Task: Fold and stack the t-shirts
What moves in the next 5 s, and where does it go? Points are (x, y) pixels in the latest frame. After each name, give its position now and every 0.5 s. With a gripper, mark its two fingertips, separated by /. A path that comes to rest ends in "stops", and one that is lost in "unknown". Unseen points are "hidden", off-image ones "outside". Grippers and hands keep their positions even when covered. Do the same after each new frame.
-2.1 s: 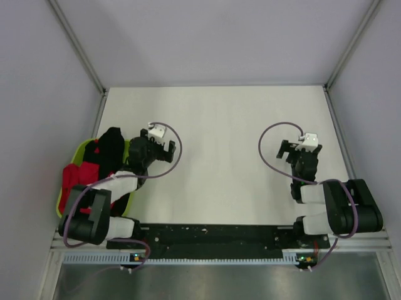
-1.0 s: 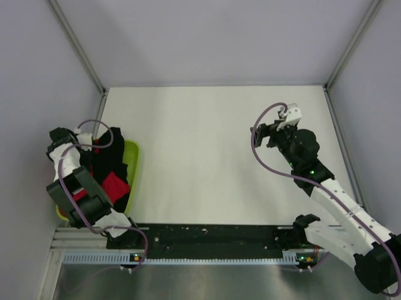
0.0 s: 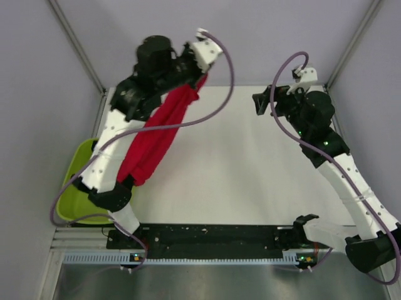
red t-shirt: (158, 133) (173, 149) (185, 163) (185, 152) (186, 139) (228, 153) (237, 164) (237, 164) (238, 156) (247, 139) (256, 125)
black t-shirt: (108, 172) (117, 165) (125, 159) (116, 163) (107, 167) (106, 169) (103, 169) stops
robot's left gripper: (211, 63)/(211, 63) (229, 124)/(234, 144) (124, 115)/(143, 122) (131, 142)/(132, 142) (76, 142)/(76, 142) (72, 142)/(93, 148) (173, 139)/(176, 146) (204, 195)/(201, 211) (206, 197)/(206, 197) (157, 97)/(157, 97) (134, 87)/(134, 87)
robot's right gripper: (255, 94)/(280, 91) (272, 107)/(295, 110) (209, 150)/(223, 136) (214, 159)/(214, 158) (211, 111)/(212, 110) (257, 113)/(278, 108) (257, 148)/(273, 146) (251, 196)/(265, 195) (257, 195)/(257, 195) (315, 92)/(316, 92) (337, 90)/(338, 90)

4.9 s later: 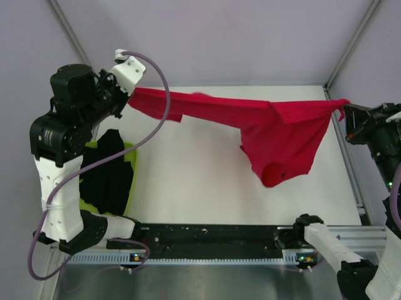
red t-shirt: (263, 127) (231, 112) (233, 50) (233, 130) (231, 173) (231, 156) (232, 62) (228, 88) (221, 128) (219, 139) (218, 136)
robot's left gripper: (127, 89)/(127, 89) (151, 50)/(151, 50) (143, 35)/(143, 35) (158, 155)/(158, 155) (156, 171)/(156, 171) (155, 160)/(155, 160) (135, 22)/(135, 22) (149, 101)/(149, 101) (147, 164)/(147, 164) (150, 152)/(150, 152) (148, 151)/(149, 152)
robot's right gripper: (346, 101)/(347, 101) (303, 31)/(304, 31) (336, 34)/(336, 34) (287, 171)/(287, 171) (280, 181)/(281, 182) (284, 159)/(284, 159) (323, 4)/(323, 4) (296, 116)/(297, 116) (278, 175)/(279, 175) (266, 140)/(267, 140) (267, 134)/(267, 134)

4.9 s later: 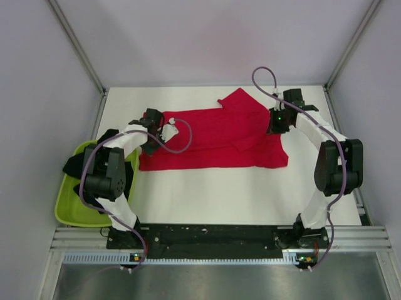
red t-shirt: (218, 136) (218, 136) (218, 136) (218, 137) (221, 151) (221, 151) (221, 151) (221, 151) (221, 151) (221, 150) (216, 146)
robot's left gripper: (148, 152)/(148, 152) (141, 134)/(146, 138) (147, 148)/(153, 158) (150, 163)/(150, 163) (142, 170)/(146, 181) (219, 150)/(219, 158) (243, 162)/(243, 169) (240, 162)/(240, 163) (209, 148)/(209, 149) (173, 167)/(174, 168) (168, 157)/(169, 159)
robot's right gripper: (267, 133)/(268, 133) (262, 128)/(265, 128) (278, 136)/(293, 140) (283, 163)/(284, 163) (285, 176)/(299, 184) (279, 157)/(279, 157) (273, 172)/(274, 172) (276, 171)/(276, 171) (268, 164)/(268, 164) (259, 157)/(259, 157) (241, 126)/(241, 126)

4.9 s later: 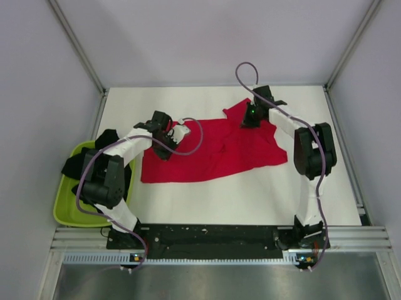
red t-shirt: (216, 146) (216, 146) (215, 146) (221, 158) (221, 173) (221, 173) (221, 173) (221, 173) (219, 178) (217, 183) (218, 187)
robot's left gripper: (168, 158)/(169, 159) (162, 161)/(167, 168) (152, 179)/(153, 183) (153, 187)/(153, 187) (144, 196)/(145, 207) (144, 128)/(152, 139) (142, 130)/(150, 138) (145, 141)/(153, 146) (151, 148)/(151, 148) (148, 159)/(148, 159) (145, 166)/(145, 166)
robot's right gripper: (240, 127)/(240, 127) (276, 143)/(287, 146) (283, 164)/(283, 165) (289, 179)/(290, 179) (291, 190)/(309, 201) (275, 120)/(293, 121) (248, 119)/(260, 117) (249, 121)/(250, 121) (254, 132)/(254, 132) (272, 165)/(273, 165) (274, 189)/(274, 189)

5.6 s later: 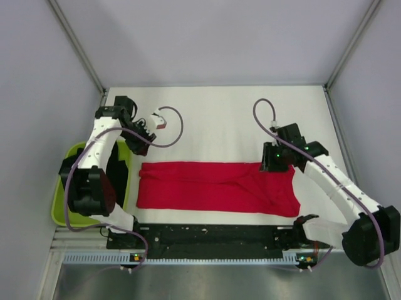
red t-shirt: (218, 188) (218, 188) (217, 189) (217, 189) (217, 189) (217, 188) (221, 178) (222, 174) (219, 174) (237, 156) (246, 148)
robot's left gripper: (144, 151)/(147, 155) (147, 173)/(148, 174) (141, 173)/(143, 177) (163, 145)/(169, 157) (234, 177)/(232, 194) (238, 196)/(238, 197) (239, 189)/(237, 200) (190, 152)/(192, 159) (161, 154)/(166, 161) (169, 166)/(173, 174) (195, 178)/(194, 189)
robot's right gripper: (261, 170)/(268, 170) (246, 174)/(249, 174) (242, 187)/(243, 187) (233, 190)/(236, 189) (279, 160)/(290, 164) (281, 162)/(281, 162) (274, 139)/(276, 139) (294, 142)/(308, 149) (294, 178)/(295, 178) (282, 102)/(287, 106) (287, 102)/(301, 104)

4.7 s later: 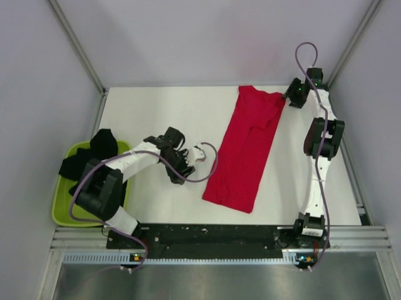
red t-shirt: (246, 148) (246, 148) (246, 148) (246, 148) (246, 145) (249, 135) stops
robot's left gripper: (180, 174)/(183, 183) (205, 184)/(201, 197) (208, 194)/(201, 207) (206, 196)/(206, 196) (210, 177)/(210, 177) (223, 135)/(223, 135) (228, 126)/(228, 126) (221, 100)/(228, 112) (219, 151)/(216, 165) (217, 154)/(216, 160) (214, 165)/(214, 165)
robot's right gripper: (281, 99)/(289, 105) (264, 118)/(277, 110) (248, 212)/(246, 198) (245, 216)/(243, 210) (246, 194)/(246, 194) (261, 154)/(261, 154) (266, 139)/(266, 139) (269, 122)/(274, 115) (252, 173)/(253, 161) (255, 177)/(255, 171) (254, 181)/(254, 180)

